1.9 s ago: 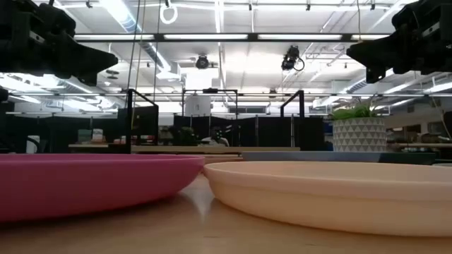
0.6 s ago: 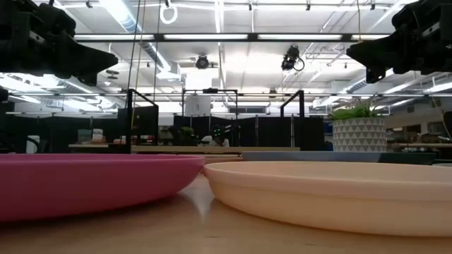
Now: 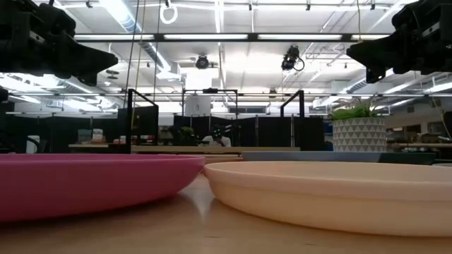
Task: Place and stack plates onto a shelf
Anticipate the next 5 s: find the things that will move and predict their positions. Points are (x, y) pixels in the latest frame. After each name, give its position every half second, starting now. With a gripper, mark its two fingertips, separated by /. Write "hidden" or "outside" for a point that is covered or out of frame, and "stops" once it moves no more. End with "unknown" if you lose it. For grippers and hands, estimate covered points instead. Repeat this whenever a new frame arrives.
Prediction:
blue-grey plate: (311, 159) (311, 159) (311, 159) (311, 159) (311, 159) (312, 158) (312, 156) (308, 152) (288, 142) (269, 131) (253, 124)
robot's left gripper: (117, 62)/(114, 59) (117, 62)/(114, 60) (117, 45)/(115, 42) (112, 15)/(109, 11) (111, 14)/(109, 11) (112, 14)/(109, 11) (113, 19)/(111, 16) (115, 23)/(113, 21) (115, 25)/(113, 22) (116, 27)/(114, 25) (118, 43)/(116, 40)
robot's right gripper: (349, 50)/(346, 53) (349, 50)/(346, 53) (351, 25)/(348, 30) (339, 71)/(336, 74) (347, 112)/(339, 114) (362, 134)/(343, 132) (381, 150)/(358, 147) (378, 177)/(366, 172) (346, 138)/(343, 137) (294, 99)/(291, 98) (273, 126)/(272, 126)

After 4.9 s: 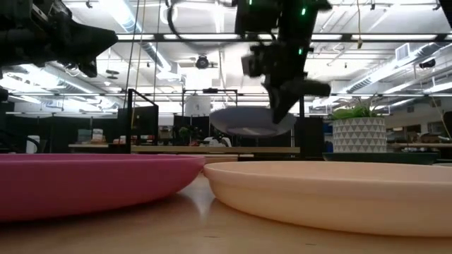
blue-grey plate: (253, 122) (255, 133) (254, 137) stops
dark green plate: (380, 160) (380, 160) (380, 160) (380, 160) (380, 160) (380, 160) (381, 158) (382, 156) (383, 154) (314, 119) (258, 95)
robot's right gripper: (277, 123)/(276, 122) (275, 136)/(275, 135) (275, 137)/(272, 133) (274, 132)/(271, 128) (288, 136)/(286, 134) (342, 141)/(339, 135) (375, 151)/(373, 146) (400, 166)/(397, 162) (405, 155)/(404, 154) (340, 97)/(339, 96) (286, 101)/(285, 101)

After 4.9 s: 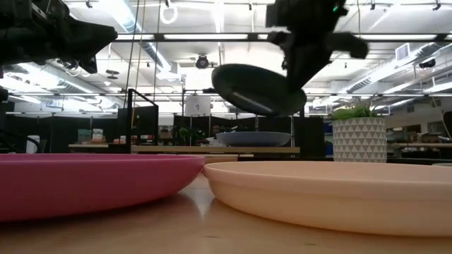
dark green plate: (258, 90) (258, 114) (255, 130) (254, 133) stops
robot's left gripper: (117, 35)/(115, 32) (118, 38)/(115, 34) (118, 38)/(115, 34) (118, 38)/(115, 34) (117, 37)/(115, 35) (117, 37)/(115, 35) (112, 14)/(110, 11) (127, 33)/(125, 30) (154, 35)/(154, 32) (186, 72)/(186, 71) (200, 105)/(199, 105)
robot's right gripper: (290, 96)/(289, 95) (282, 120)/(281, 119) (276, 123)/(274, 121) (272, 116)/(269, 113) (280, 116)/(276, 117) (315, 138)/(309, 139) (313, 128)/(309, 126) (292, 104)/(289, 101) (289, 99)/(288, 96) (303, 117)/(302, 114) (307, 122)/(305, 119)

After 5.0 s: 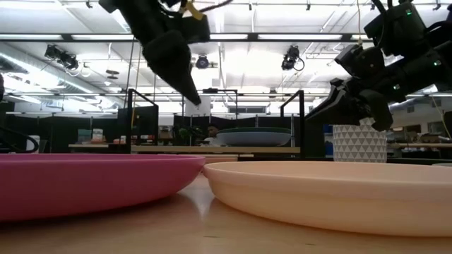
orange plate: (194, 163) (194, 163) (194, 163) (209, 148) (201, 103) (194, 97) (188, 117) (181, 137) (180, 140) stops
robot's left gripper: (200, 105)/(199, 105) (201, 146)/(199, 149) (195, 165)/(194, 169) (213, 142)/(213, 142) (216, 69)/(216, 69) (187, 115)/(187, 115) (186, 130)/(186, 130) (189, 134)/(190, 134) (201, 122)/(203, 121) (152, 133)/(156, 132) (123, 154)/(129, 155)
robot's right gripper: (307, 122)/(305, 119) (307, 121)/(305, 119) (307, 121)/(305, 118) (305, 118)/(304, 115) (306, 119)/(304, 117) (307, 120)/(305, 118) (307, 121)/(305, 119) (307, 120)/(305, 118) (307, 119)/(304, 117) (302, 109)/(300, 106) (297, 93)/(295, 90)

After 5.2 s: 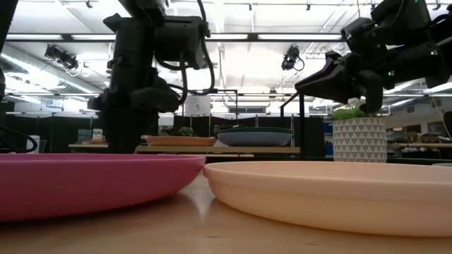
pale green plate: hidden hidden (136, 133) (162, 124) (189, 114) (185, 123) (181, 131) (179, 135) stops
robot's left gripper: (118, 159)/(125, 161) (113, 167)/(115, 168) (161, 117)/(162, 117) (207, 87)/(207, 87) (192, 112)/(192, 112) (185, 124)/(185, 124) (184, 122)/(185, 123) (189, 111)/(191, 112) (157, 125)/(159, 128) (151, 131)/(153, 133) (150, 132)/(150, 134)
robot's right gripper: (296, 90)/(294, 87) (294, 85)/(292, 82) (293, 87)/(291, 84) (296, 94)/(294, 93) (308, 102)/(304, 102) (313, 107)/(309, 106) (311, 107)/(308, 106) (306, 97)/(304, 95) (303, 87)/(301, 84) (303, 92)/(301, 89) (303, 92)/(301, 90)

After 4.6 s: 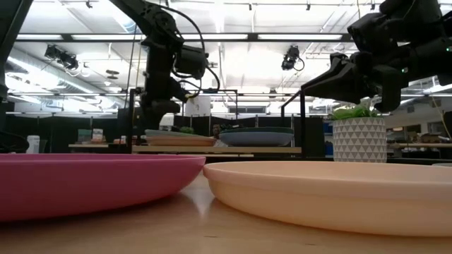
blue-grey plate: (256, 139) (261, 139) (266, 139) (270, 139) stops
dark green plate: (257, 134) (261, 134) (267, 134) (271, 133) stops
orange plate: (179, 141) (179, 141) (184, 141) (189, 141) stops
pale green plate: (179, 135) (179, 135) (184, 137) (189, 138) stops
wooden shelf with black frame: (216, 138) (222, 138) (227, 138) (231, 138) stops
robot's left gripper: (152, 132)/(153, 133) (151, 132)/(151, 133) (165, 125)/(165, 126) (186, 122)/(187, 123) (192, 127)/(194, 128) (184, 118)/(184, 118) (143, 91)/(142, 88) (35, 90)/(48, 89) outside outside outside
robot's right gripper: (303, 92)/(301, 89) (304, 93)/(301, 90) (304, 94)/(301, 91) (304, 95)/(302, 92) (305, 95)/(302, 93) (305, 98)/(303, 95) (302, 100)/(300, 97) (310, 92)/(304, 89) (318, 93)/(311, 90) (324, 94)/(316, 91) (326, 95)/(317, 93)

